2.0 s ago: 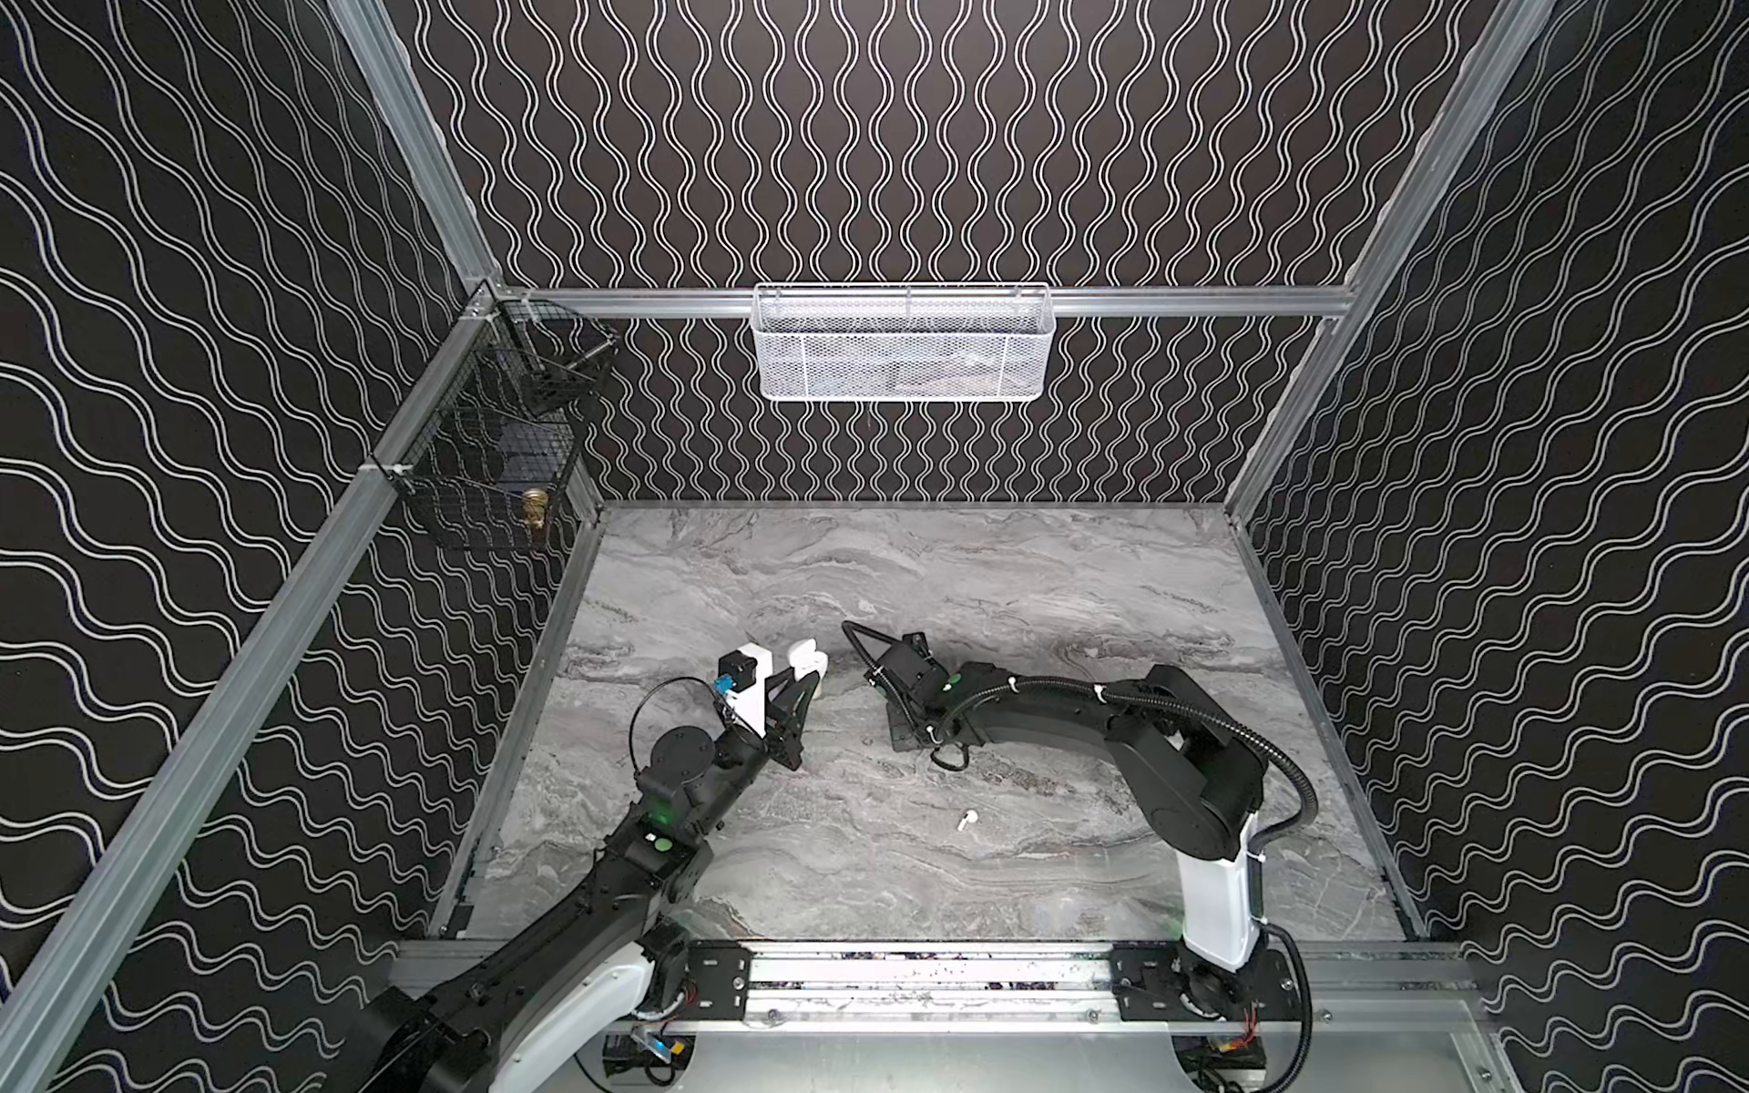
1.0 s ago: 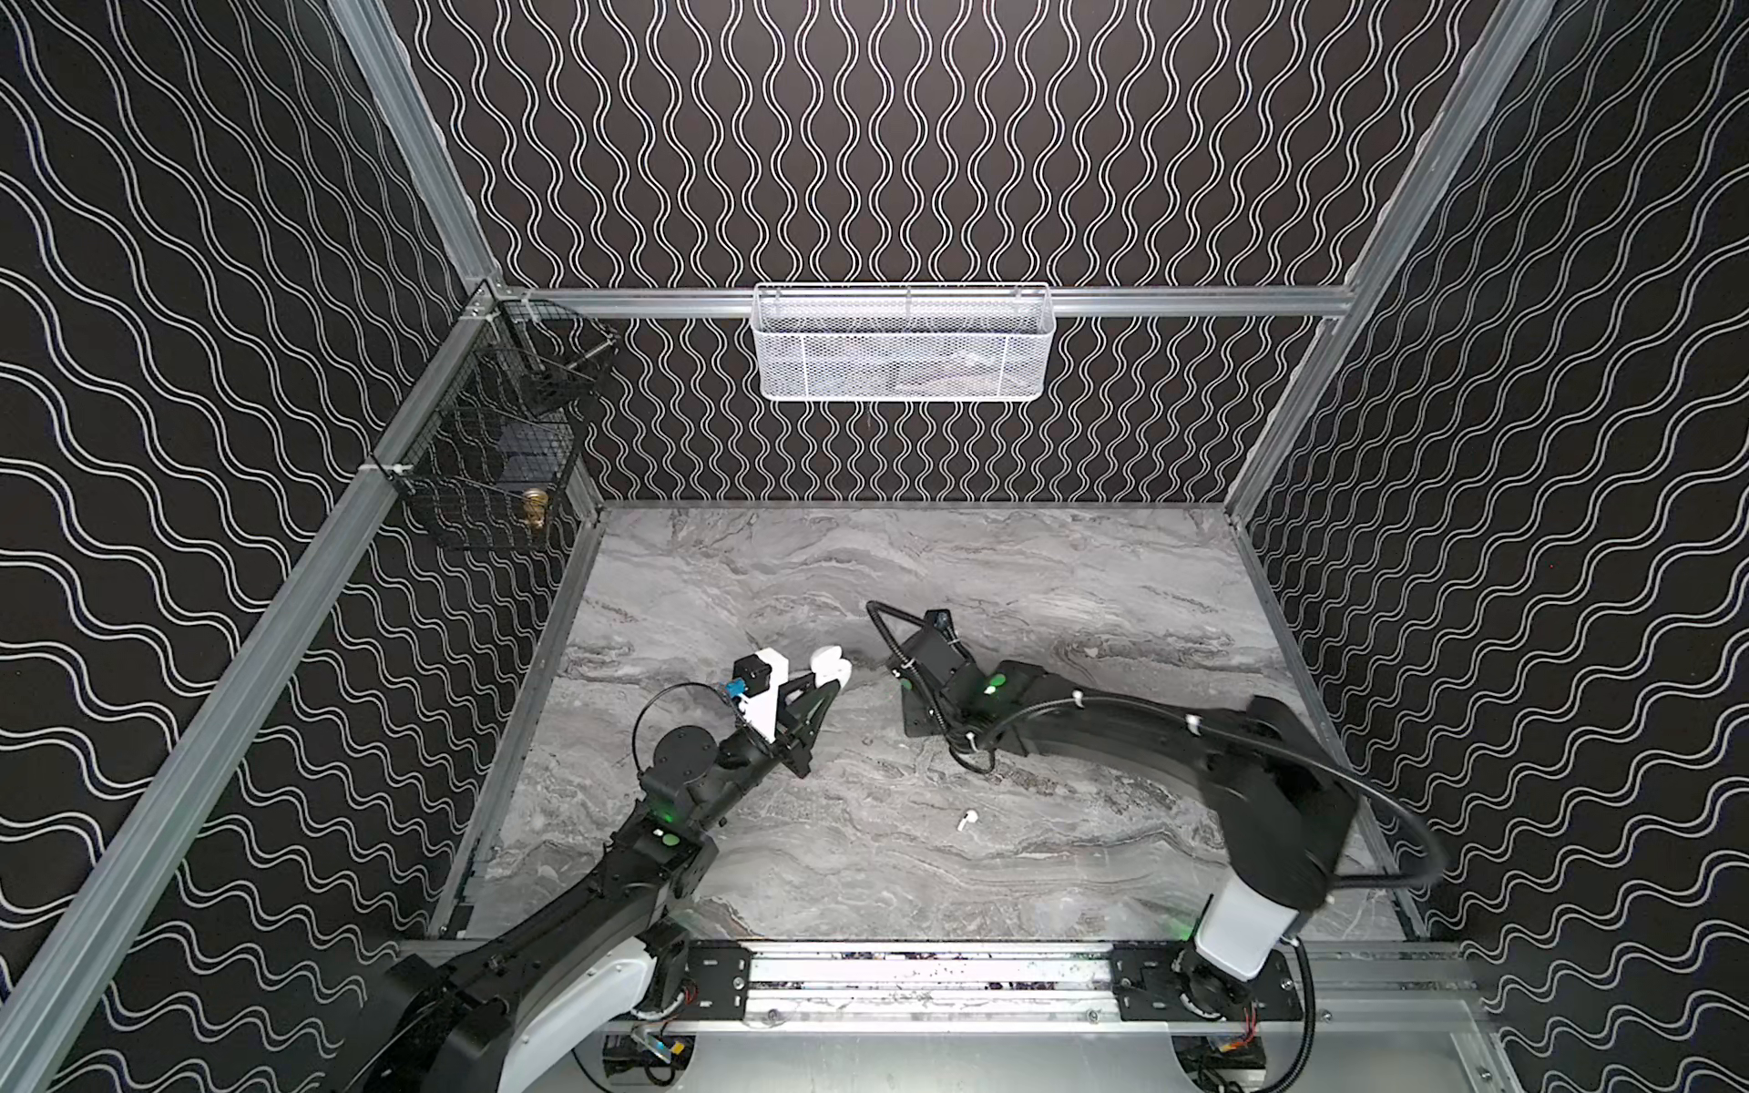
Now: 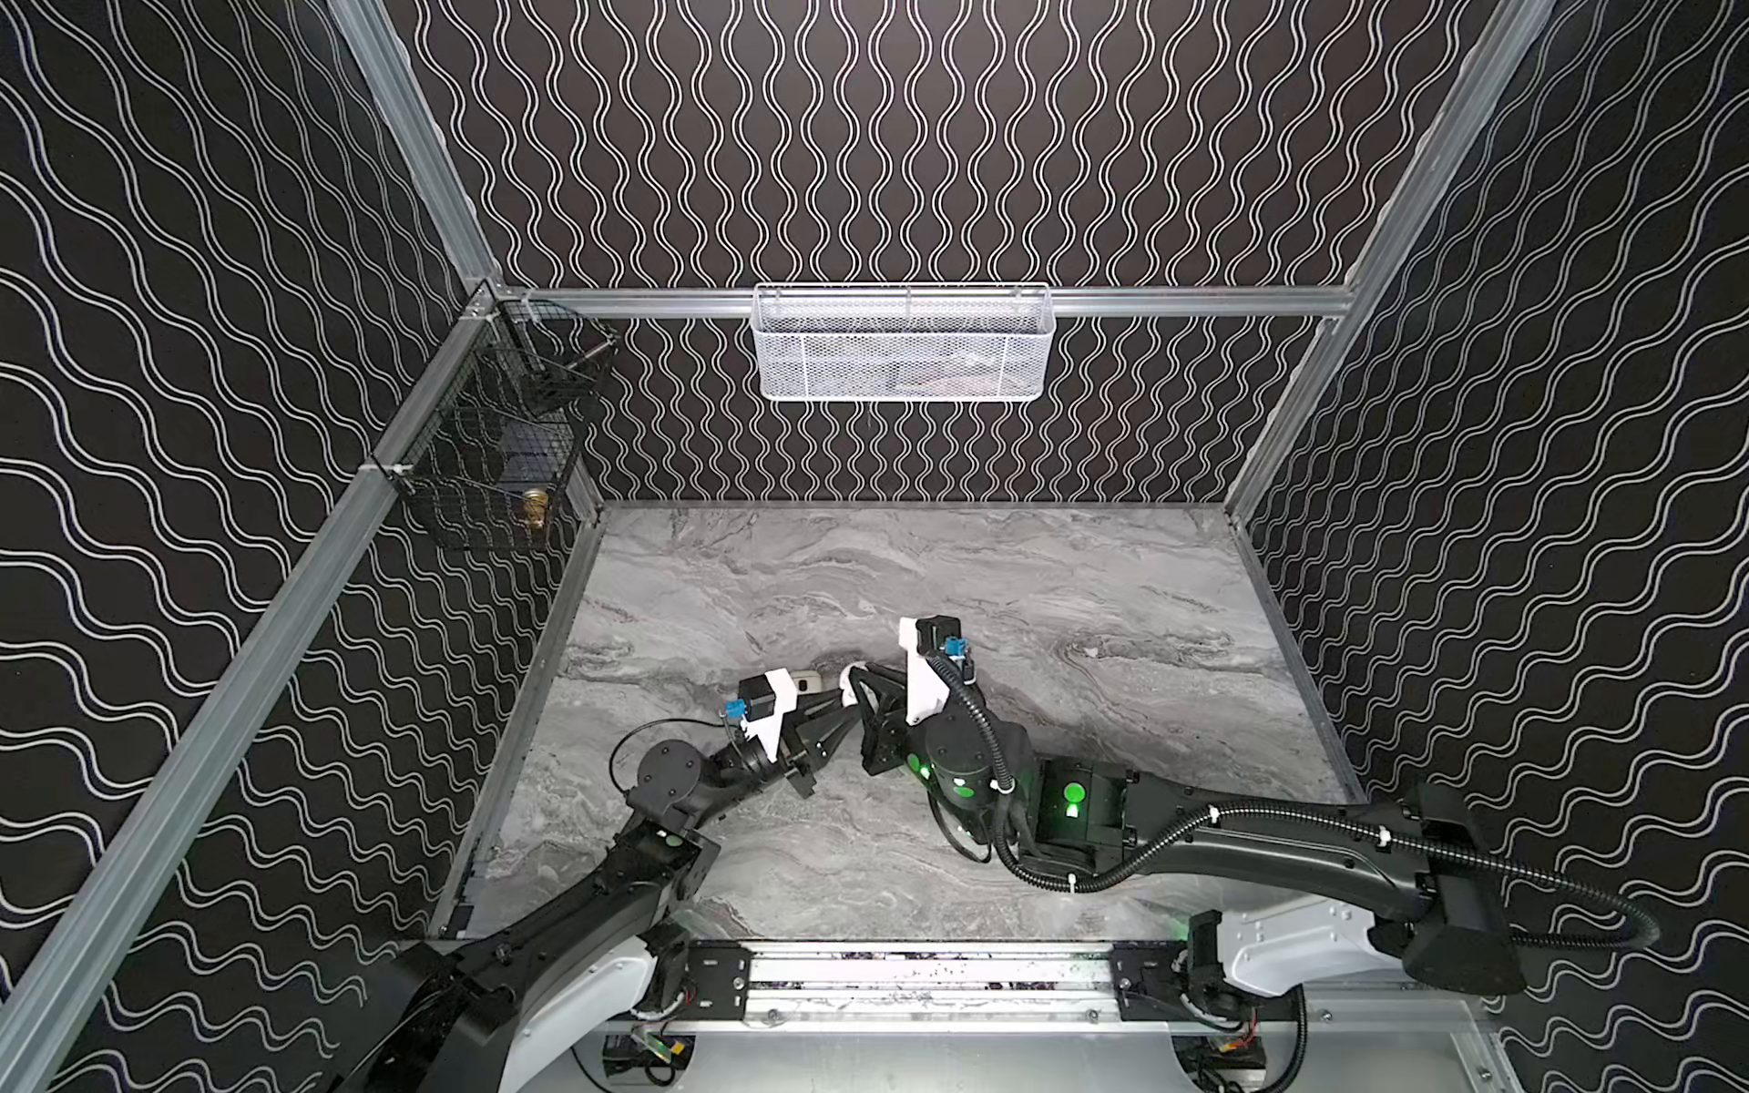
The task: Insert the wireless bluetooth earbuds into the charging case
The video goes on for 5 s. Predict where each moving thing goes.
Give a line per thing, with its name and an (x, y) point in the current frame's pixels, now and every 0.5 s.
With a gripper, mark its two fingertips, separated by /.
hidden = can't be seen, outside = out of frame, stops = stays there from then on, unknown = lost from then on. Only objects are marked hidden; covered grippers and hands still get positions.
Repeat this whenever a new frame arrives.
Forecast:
robot's right gripper: (854, 671)/(864, 668) (852, 682)/(861, 679) (863, 680)/(873, 676) (855, 664)/(864, 661) (854, 673)/(863, 670) (857, 687)/(866, 683) (836, 703)/(867, 685) (907, 690)/(940, 679) (963, 816)/(994, 810) (961, 854)/(997, 849) (937, 828)/(971, 823)

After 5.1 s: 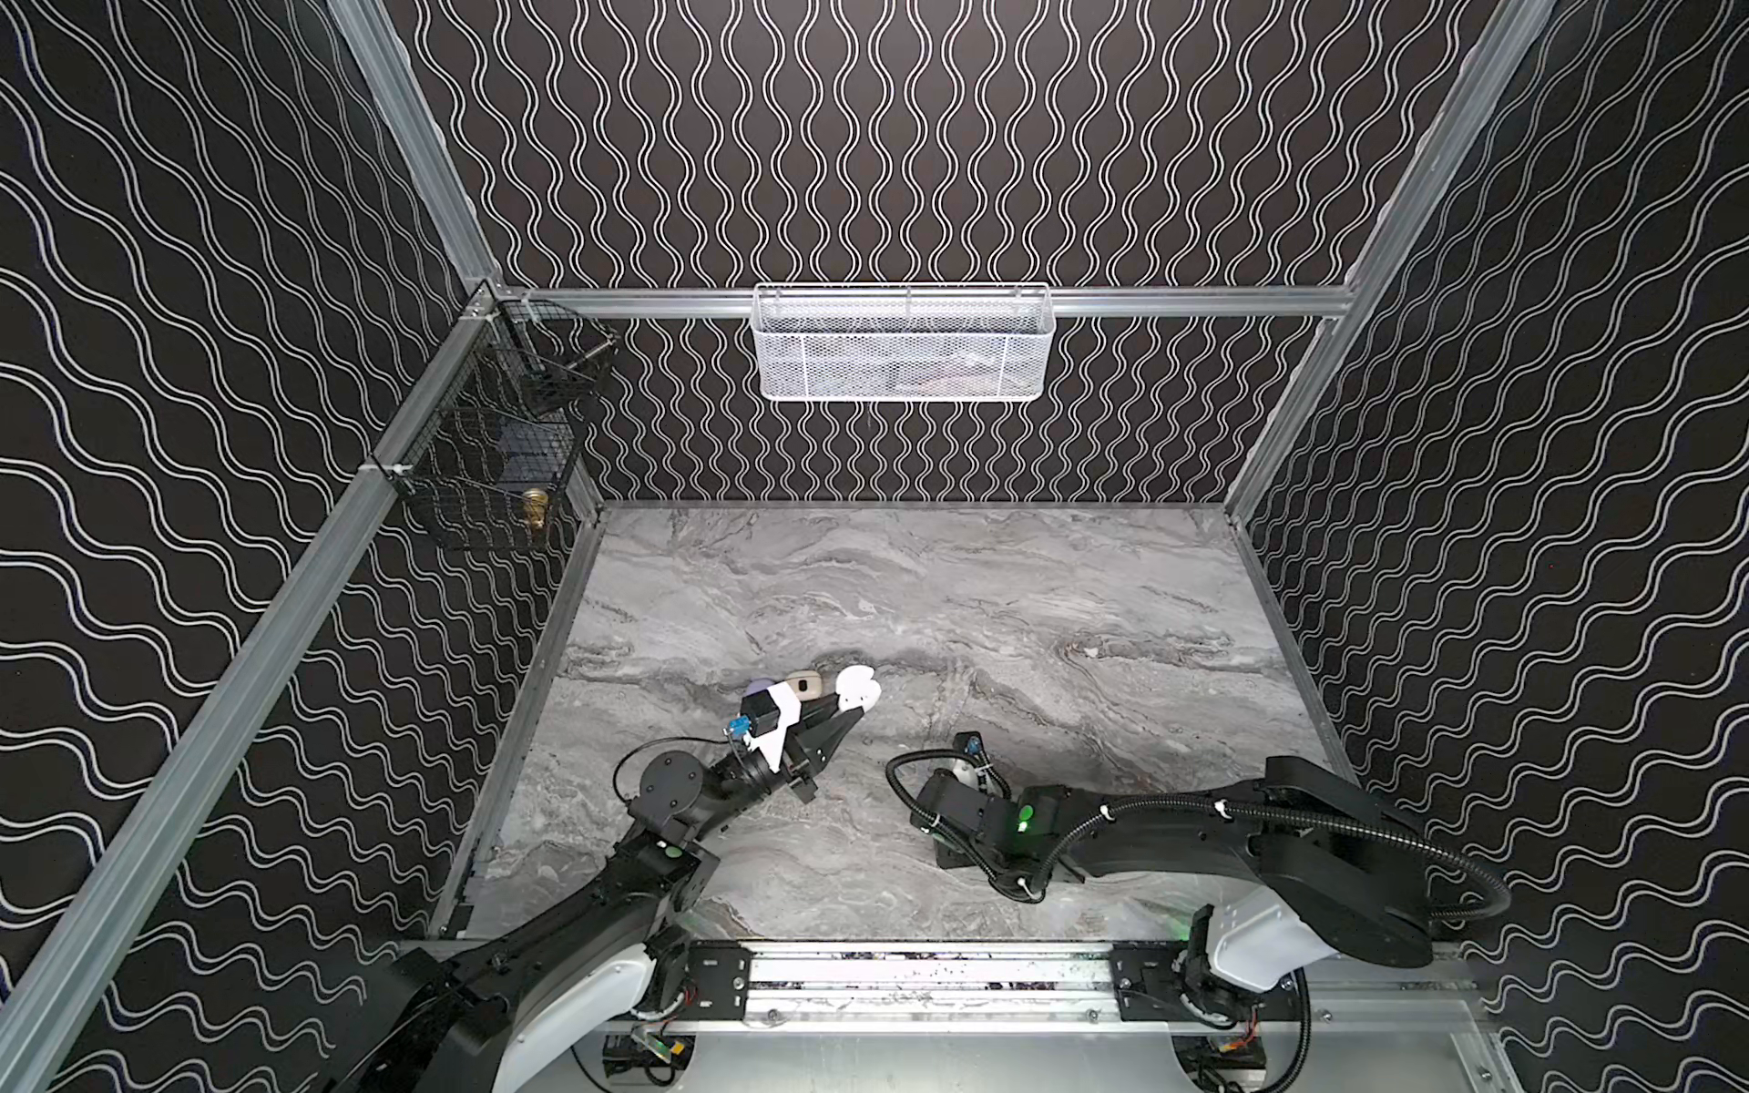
robot's right gripper: (938, 826)/(970, 821) (956, 825)/(978, 821) (960, 829)/(971, 827) (957, 831)/(986, 826) (959, 818)/(987, 813) (954, 810)/(974, 806) (954, 809)/(967, 806) (956, 794)/(965, 792) (941, 685)/(949, 684) (887, 667)/(895, 665) (866, 674)/(875, 672)

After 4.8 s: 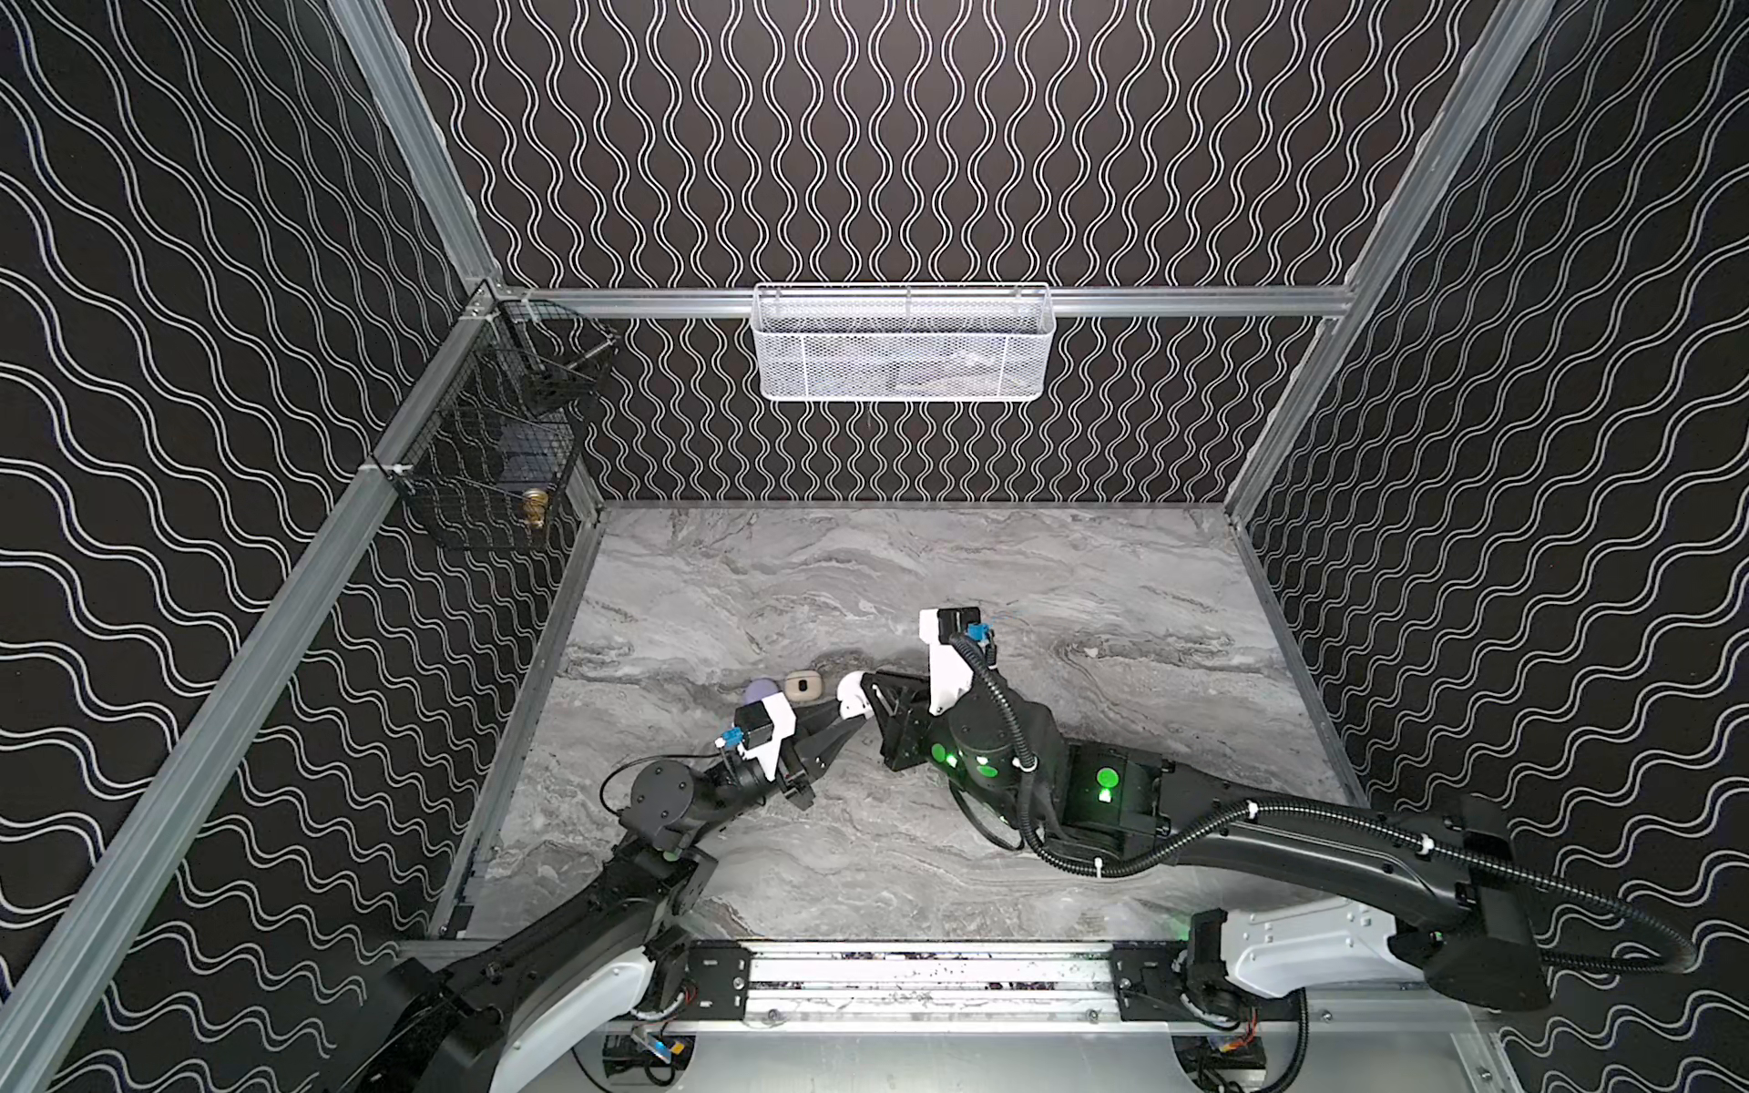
white round charging case: (858, 694) (858, 694) (858, 694) (858, 696) (858, 694) (866, 697) (869, 700) (871, 706) (871, 710) (874, 708) (907, 744)
white earbud: (853, 700) (853, 700) (853, 700) (853, 702) (853, 700) (861, 700) (864, 702) (866, 707) (865, 711) (869, 710) (902, 743)
white earbud: hidden hidden hidden hidden (869, 702) (877, 705) (880, 708) (882, 715) (879, 721) (885, 716) (915, 751)
robot's left gripper: (854, 704)/(861, 715) (854, 704)/(861, 715) (854, 705)/(860, 715) (855, 708)/(861, 718) (854, 705)/(860, 715) (861, 707)/(867, 718) (863, 709)/(868, 719) (865, 713)/(871, 723) (865, 720)/(871, 730) (871, 716)/(877, 727) (899, 748)/(903, 761)
robot's right gripper: (866, 677)/(875, 674) (864, 674)/(874, 672) (864, 675)/(874, 673) (864, 691)/(873, 689) (886, 691)/(914, 684) (885, 613)/(913, 609) (853, 632)/(878, 624) (852, 664)/(872, 657) (867, 691)/(877, 687) (905, 686)/(914, 683) (906, 667)/(917, 664)

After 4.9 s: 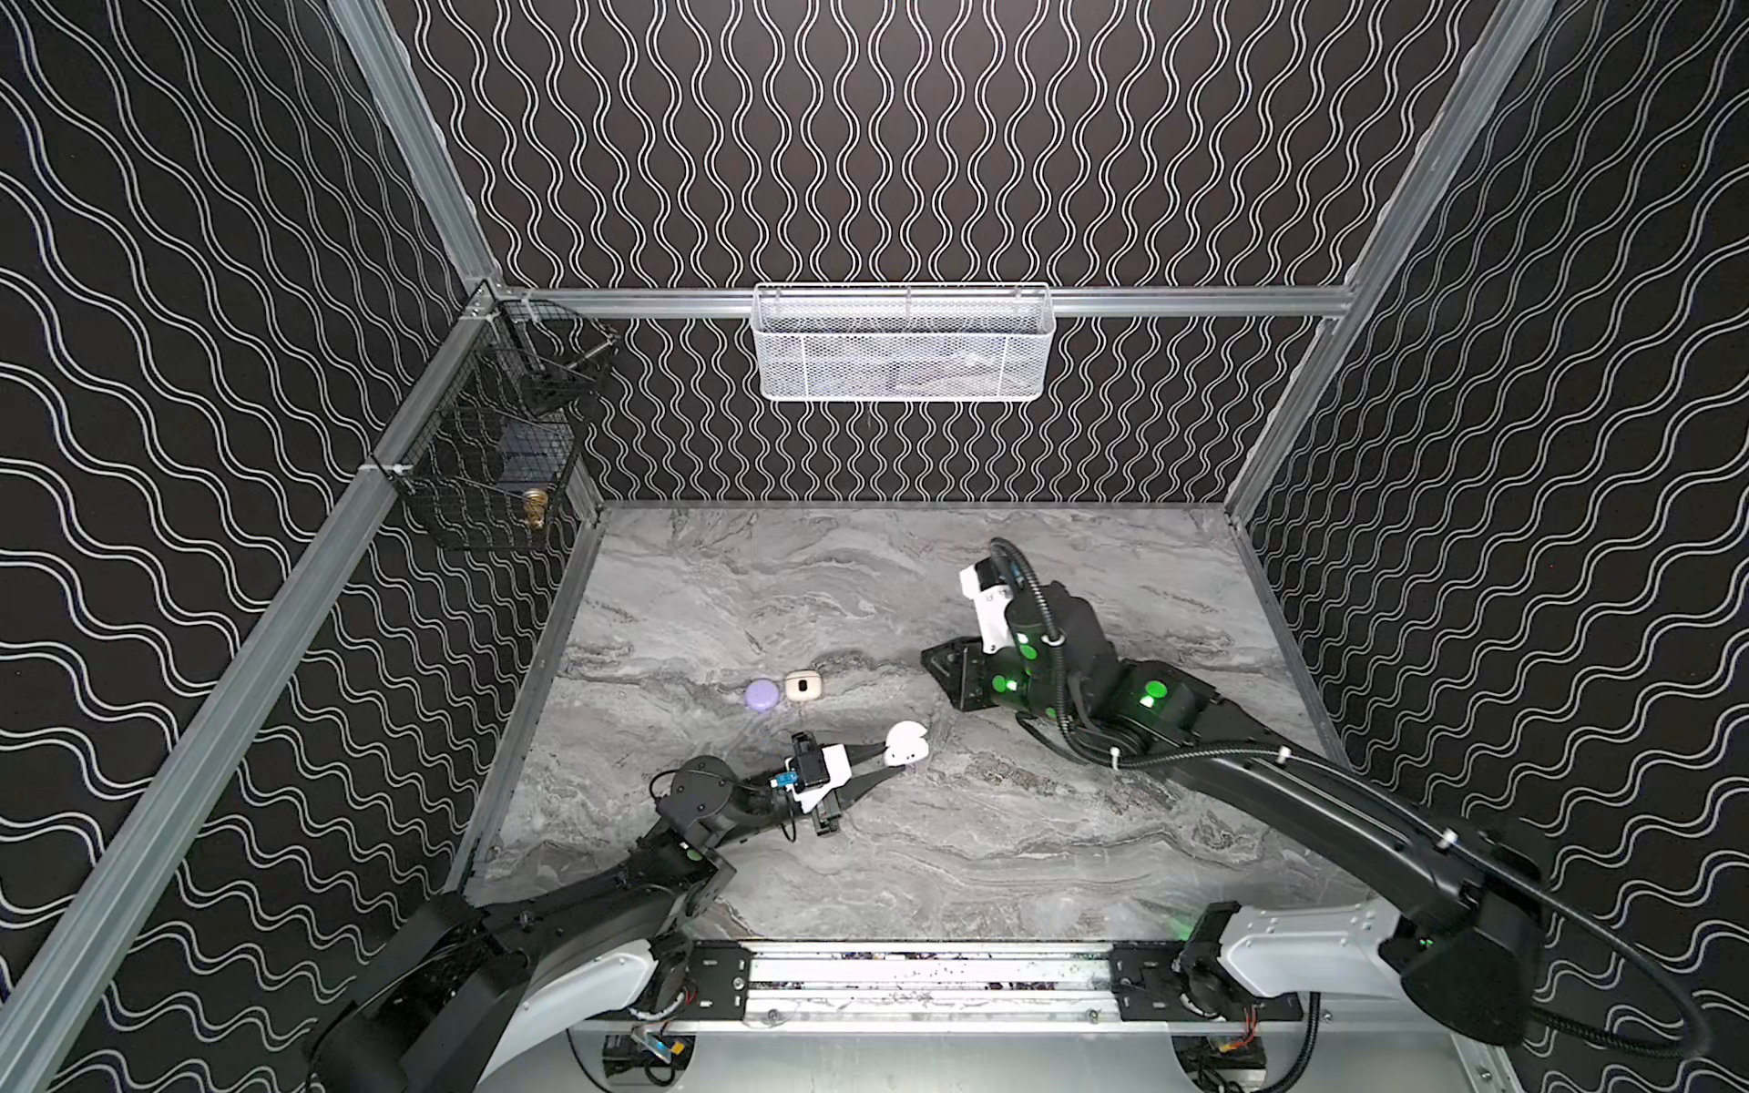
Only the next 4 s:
white round charging case: (907, 743) (907, 749) (915, 719) (924, 683) (924, 696) stops
robot's left gripper: (898, 750)/(902, 763) (899, 750)/(903, 762) (900, 727)/(905, 739) (923, 679)/(929, 685) (917, 705)/(924, 707) (923, 700)/(935, 703) (868, 692)/(915, 708) (694, 678)/(764, 682) (663, 665)/(730, 666)
robot's right gripper: (920, 655)/(932, 653) (891, 705)/(901, 701) (923, 717)/(935, 712) (1030, 657)/(1096, 668) (1059, 626)/(1138, 633) (1136, 656)/(1209, 673) (1155, 652)/(1226, 667) (1144, 643)/(1213, 655) (1143, 644)/(1213, 656)

